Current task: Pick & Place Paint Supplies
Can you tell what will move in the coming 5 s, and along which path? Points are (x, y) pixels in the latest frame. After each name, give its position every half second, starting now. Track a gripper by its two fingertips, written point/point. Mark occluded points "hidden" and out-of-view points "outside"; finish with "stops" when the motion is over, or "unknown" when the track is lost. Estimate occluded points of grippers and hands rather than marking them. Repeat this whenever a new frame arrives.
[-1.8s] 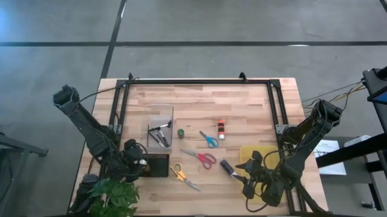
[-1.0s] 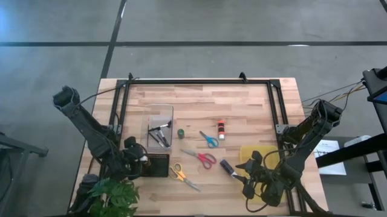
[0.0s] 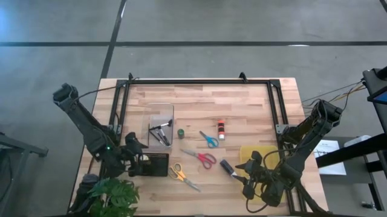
dark blue glue stick: (229, 169) (229, 169) (229, 169) (229, 169) hidden hidden hidden hidden hidden hidden (210, 164)
robot's left gripper: (149, 148)/(150, 161) (157, 154)/(153, 172) (165, 147)/(164, 166) (172, 143)/(172, 161) (172, 144)/(171, 162) (172, 145)/(171, 163) (172, 146)/(171, 164) (172, 147)/(171, 164) (172, 147)/(171, 165) (173, 147)/(171, 165) (179, 148)/(177, 164)
robot's right gripper: (233, 175)/(235, 167) (232, 175)/(235, 167) (229, 174)/(232, 166) (225, 172)/(228, 165) (232, 172)/(233, 164) (238, 172)/(231, 168) (232, 168)/(224, 166) (229, 172)/(221, 169) (227, 173)/(220, 169) (225, 173)/(221, 171) (211, 164)/(207, 159)

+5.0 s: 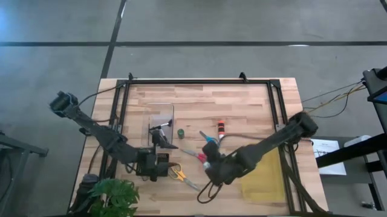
dark blue glue stick: (210, 164) (209, 160) (209, 161) (209, 162) (209, 163) (205, 158) (184, 144) (163, 150) (153, 169) (147, 171) (147, 170)
robot's left gripper: (179, 148)/(177, 164) (202, 155)/(200, 169) (204, 157)/(203, 168) (205, 159)/(205, 165) (205, 160)/(205, 165) (204, 156)/(203, 162) (183, 139)/(184, 145) (166, 146)/(167, 152) (152, 168)/(152, 173) (145, 168)/(145, 173) (145, 166)/(145, 171)
robot's right gripper: (211, 164)/(207, 159) (205, 159)/(203, 153) (205, 159)/(202, 153) (205, 160)/(202, 154) (204, 161)/(202, 154) (205, 164)/(201, 151) (216, 171)/(212, 154) (219, 177)/(216, 159) stops

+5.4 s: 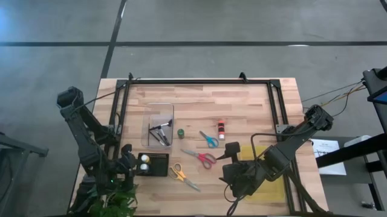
robot's left gripper: (145, 165)/(146, 170) (145, 163)/(145, 168) (144, 161)/(145, 171) (145, 160)/(145, 171) (150, 151)/(151, 163) (167, 135)/(168, 149) (170, 133)/(170, 146) stops
robot's right gripper: (219, 177)/(217, 159) (219, 177)/(217, 159) (219, 177)/(217, 159) (219, 177)/(217, 159) (219, 175)/(216, 158) (226, 154)/(222, 140) (229, 136)/(221, 126) (228, 133)/(219, 123) (224, 136)/(216, 126) (224, 139)/(217, 128) (223, 137)/(218, 130)

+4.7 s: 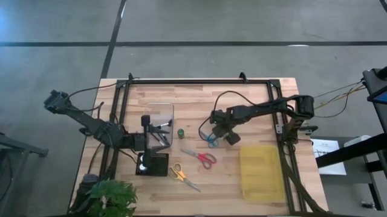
red glue stick: hidden hidden hidden hidden (205, 134) (205, 137) (205, 139) (205, 140) (202, 141) (184, 153) (167, 164)
robot's left gripper: (170, 133)/(170, 146) (170, 134)/(170, 147) (171, 134)/(171, 147) (187, 140)/(186, 150) (198, 142)/(197, 152) (200, 140)/(198, 150) (201, 138)/(200, 147) (201, 139)/(200, 144) (198, 138)/(197, 143) (170, 145)/(169, 151) (156, 159)/(155, 164)
robot's right gripper: (224, 138)/(217, 128) (223, 137)/(219, 132) (219, 136)/(216, 131) (205, 138)/(202, 132) (203, 144)/(199, 138) (201, 147)/(198, 141) (201, 147)/(198, 141) (202, 147)/(198, 141) (204, 148)/(197, 137) (216, 148)/(210, 134) (223, 151)/(218, 136)

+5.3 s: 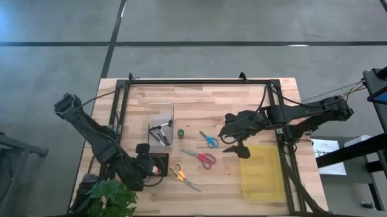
robot's left gripper: (154, 167)/(154, 172) (153, 165)/(153, 170) (154, 165)/(154, 170) (154, 165)/(154, 171) (154, 163)/(153, 172) (158, 153)/(157, 162) (164, 139)/(165, 149) (166, 133)/(168, 142) stops
robot's right gripper: (223, 152)/(219, 138) (222, 153)/(218, 138) (222, 153)/(218, 138) (222, 153)/(218, 138) (222, 153)/(218, 138) (217, 148)/(214, 133) (200, 142)/(198, 128) (184, 141)/(182, 128) (179, 139)/(178, 126) (179, 138)/(178, 125) (179, 135)/(178, 129)

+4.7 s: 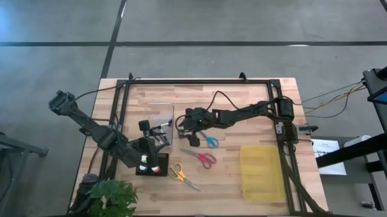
green glue stick: (181, 134) (181, 133) (184, 135) (192, 123) (193, 115) (197, 110) (203, 107) (203, 109) (202, 111) (201, 113) (200, 114)
robot's left gripper: (167, 133)/(169, 143) (167, 133)/(169, 143) (167, 134)/(168, 144) (176, 142)/(176, 150) (177, 125)/(180, 130) (178, 122)/(180, 127) (180, 117)/(183, 123) (187, 129)/(189, 137) (187, 115)/(194, 127) (191, 118)/(195, 126) (190, 120)/(195, 128)
robot's right gripper: (179, 137)/(178, 127) (179, 135)/(178, 131) (183, 135)/(182, 130) (194, 118)/(194, 115) (197, 106)/(196, 103) (204, 103)/(202, 100) (211, 103)/(209, 98) (211, 104)/(209, 99) (207, 107)/(205, 102) stops

